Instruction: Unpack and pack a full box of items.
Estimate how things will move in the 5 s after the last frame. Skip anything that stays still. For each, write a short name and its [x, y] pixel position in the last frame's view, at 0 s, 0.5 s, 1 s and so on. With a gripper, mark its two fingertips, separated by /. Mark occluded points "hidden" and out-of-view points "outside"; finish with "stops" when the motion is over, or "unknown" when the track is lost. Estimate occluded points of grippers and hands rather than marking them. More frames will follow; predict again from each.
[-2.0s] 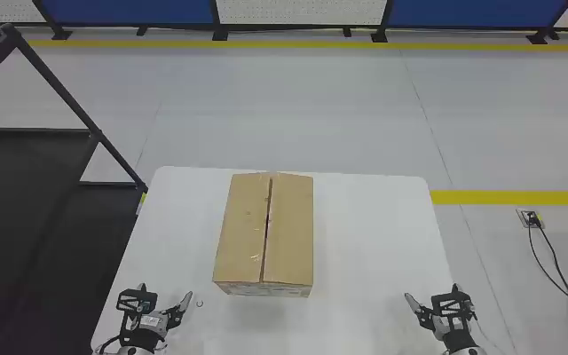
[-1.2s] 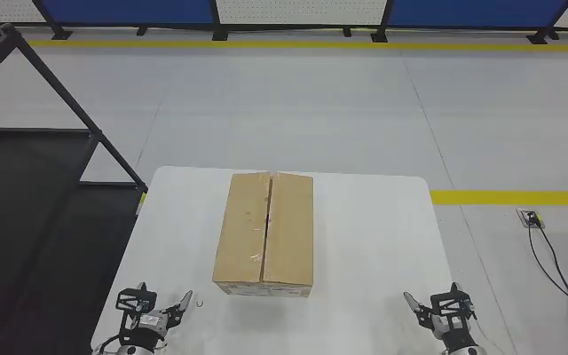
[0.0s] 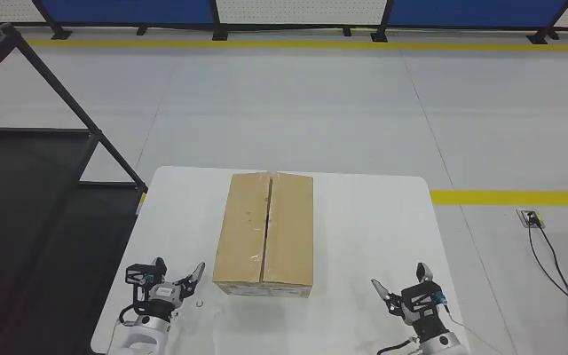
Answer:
brown cardboard box: [266, 234] [270, 235] [279, 237] [282, 237] [283, 237] [288, 236] [292, 234] stops
clear tape strip: [272, 173] [270, 173] [263, 173] [259, 174] [259, 174] [256, 173] [252, 174] stops
robot's left gripper: [156, 261]/[205, 265] [181, 261]/[229, 275] [203, 263]/[249, 283] [208, 262]/[254, 284] [213, 267]/[257, 294] [229, 266]/[272, 298] [251, 262]/[292, 299] [228, 254]/[272, 284] [183, 254]/[230, 274] [172, 243]/[219, 248] [164, 242]/[210, 241]
robot's right gripper: [369, 284]/[423, 265] [364, 288]/[418, 265] [371, 292]/[426, 268] [372, 297]/[426, 271] [371, 292]/[424, 266] [368, 292]/[421, 265] [373, 295]/[426, 268] [367, 300]/[420, 270] [355, 308]/[408, 274] [311, 327]/[361, 286] [290, 316]/[342, 284]

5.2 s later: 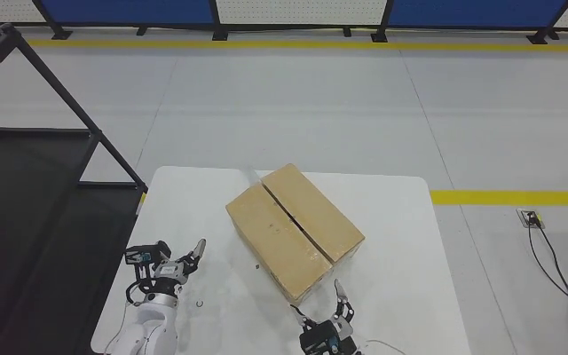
clear tape strip: [249, 174] [239, 175] [228, 175] stops
robot's left gripper: [159, 245]/[206, 241] [161, 246]/[208, 244] [162, 243]/[208, 242] [161, 237]/[207, 235] [167, 236]/[215, 240] [162, 219]/[211, 222] [171, 215]/[217, 221] [176, 205]/[222, 213] [180, 204]/[226, 213] [187, 202]/[233, 213] [193, 203]/[238, 217]
robot's right gripper: [288, 309]/[340, 280] [291, 299]/[344, 273] [312, 289]/[367, 268] [325, 281]/[381, 264] [323, 303]/[374, 269] [325, 283]/[372, 253] [329, 278]/[369, 250] [338, 250]/[365, 243] [343, 245]/[356, 242] [341, 247]/[351, 243] [340, 249]/[348, 245]

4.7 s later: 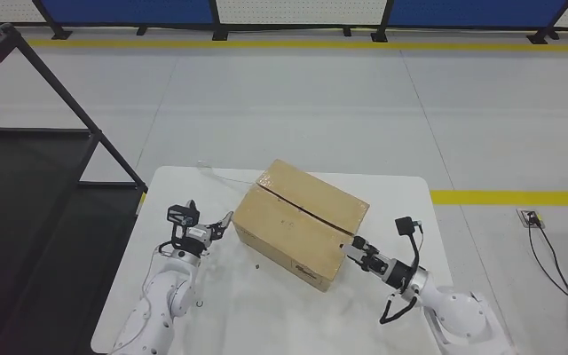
brown cardboard box: [300, 225] [300, 225] [300, 225] [300, 226] [301, 230] [301, 235] [300, 239] [302, 241] stops
clear tape strip: [224, 176] [224, 176] [224, 176] [224, 177] [224, 182] [224, 187] [224, 190] [225, 193] [226, 195] stops
robot's left gripper: [189, 202]/[234, 214] [195, 204]/[240, 218] [182, 203]/[228, 213] [173, 204]/[219, 212] [176, 207]/[222, 217] [187, 211]/[232, 226] [197, 212]/[240, 229] [202, 216]/[244, 235] [202, 219]/[245, 238] [203, 221]/[246, 241] [205, 224]/[247, 244]
robot's right gripper: [341, 248]/[350, 244] [339, 249]/[346, 244] [334, 245]/[341, 241] [332, 242]/[336, 241] [336, 246]/[336, 246] [338, 257]/[338, 257] [339, 262]/[342, 257] [361, 276]/[374, 252] [363, 319]/[395, 273] [347, 324]/[383, 279] [331, 309]/[369, 271]

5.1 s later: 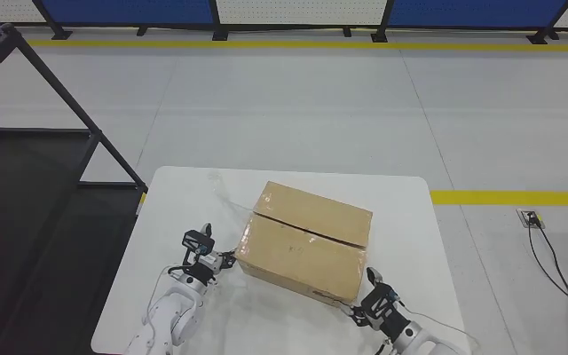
brown cardboard box: [304, 243] [307, 239] [311, 235] stops
robot's left gripper: [205, 224]/[248, 245] [209, 226]/[252, 248] [213, 226]/[254, 249] [197, 219]/[239, 239] [208, 203]/[247, 226] [205, 196]/[246, 217] [187, 195]/[233, 210] [179, 202]/[227, 217] [196, 208]/[239, 227] [203, 204]/[245, 221] [186, 198]/[232, 208]
robot's right gripper: [332, 306]/[370, 268] [337, 291]/[378, 259] [342, 281]/[384, 253] [367, 284]/[411, 257] [382, 296]/[428, 268] [380, 295]/[425, 266] [374, 290]/[417, 260] stops

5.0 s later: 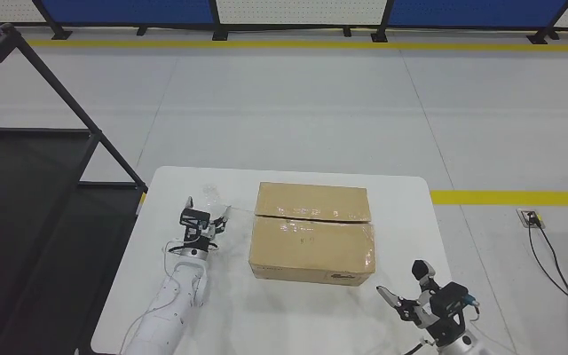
clear tape strip: [225, 206] [222, 212] [220, 217] [218, 222] [215, 221] [213, 220] [213, 221] [207, 225] [202, 225] [206, 226] [209, 233]
robot's left gripper: [186, 198]/[232, 208] [163, 195]/[215, 201] [152, 206]/[208, 213] [147, 217]/[202, 226] [144, 222]/[197, 230] [135, 228]/[189, 231] [136, 230]/[189, 232] [114, 240]/[167, 232] [104, 245]/[156, 230] [116, 245]/[167, 234] [125, 254]/[177, 247]

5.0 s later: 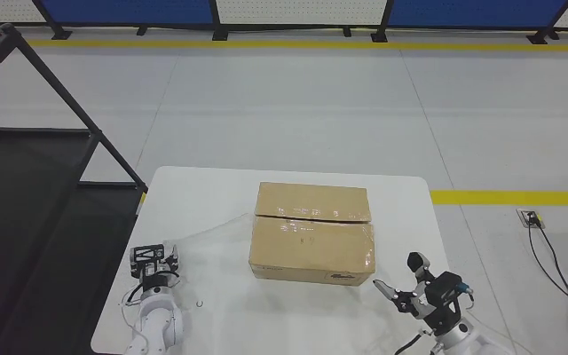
clear tape strip: [209, 233] [205, 236] [201, 240] [199, 243] [198, 246] [197, 248] [200, 248] [207, 246] [211, 243] stops
robot's left gripper: [125, 254]/[177, 247] [116, 259]/[169, 250] [105, 267]/[160, 256] [102, 276]/[157, 265] [92, 283]/[149, 268] [82, 295]/[141, 276] [72, 303]/[134, 278] [148, 259]/[201, 268] [150, 245]/[198, 259] [137, 239]/[187, 251] [133, 239]/[190, 253]
robot's right gripper: [372, 285]/[414, 254] [372, 286]/[414, 254] [372, 287]/[414, 254] [370, 287]/[411, 253] [369, 286]/[410, 252] [366, 284]/[407, 249] [364, 284]/[405, 248] [368, 287]/[408, 251] [374, 288]/[414, 254] [373, 288]/[414, 254] [376, 280]/[407, 243]

